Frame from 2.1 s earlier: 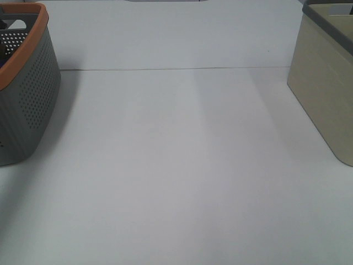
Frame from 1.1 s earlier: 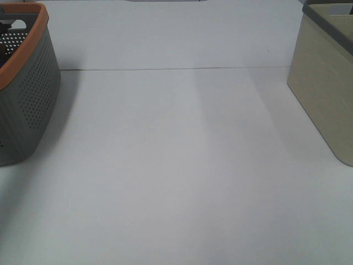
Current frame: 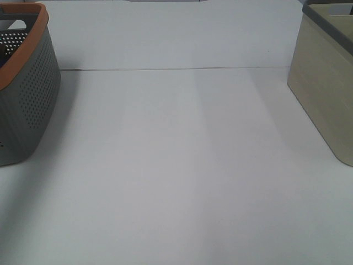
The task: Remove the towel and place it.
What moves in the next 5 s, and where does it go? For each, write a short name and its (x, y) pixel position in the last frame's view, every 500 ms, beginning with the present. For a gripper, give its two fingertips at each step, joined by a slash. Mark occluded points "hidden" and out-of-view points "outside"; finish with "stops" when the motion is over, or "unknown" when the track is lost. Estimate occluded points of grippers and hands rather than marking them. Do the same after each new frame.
dark grey towel: hidden hidden (45, 23) (75, 35) (124, 56) (173, 76) (180, 70) (180, 65) (178, 62) (181, 63) (177, 62)
right gripper: outside outside outside outside outside outside (297, 89)/(326, 65) (263, 95)/(284, 75) (207, 105)/(213, 93) (183, 109)/(184, 100) (180, 106)/(179, 96)

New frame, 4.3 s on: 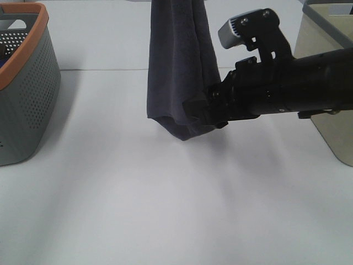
dark grey towel: (183, 64) (179, 63) (175, 62) (173, 63) (177, 67) (177, 66) (177, 66) (175, 57) (175, 43) (175, 46) (182, 83)
right gripper: (185, 110)/(186, 101) (181, 108)/(181, 98) (178, 105)/(176, 95) (177, 99)/(174, 89) (184, 85)/(182, 76) (219, 62)/(216, 54) (254, 39)/(251, 32) (269, 18)/(265, 13) outside outside outside

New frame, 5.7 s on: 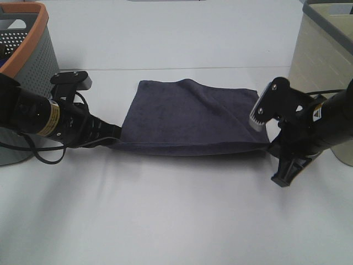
dark grey towel: (190, 120) (189, 127) (186, 131) (183, 134) (181, 137) stops
left gripper: (121, 131)/(118, 141) (117, 141)/(113, 150) (117, 126)/(117, 138) (117, 106)/(124, 121) (117, 88)/(130, 105) outside outside outside outside outside outside
right gripper: (280, 183)/(267, 149) (284, 200)/(264, 162) (290, 196)/(266, 160) (296, 185)/(268, 154) (302, 177)/(270, 149) outside outside outside outside outside outside

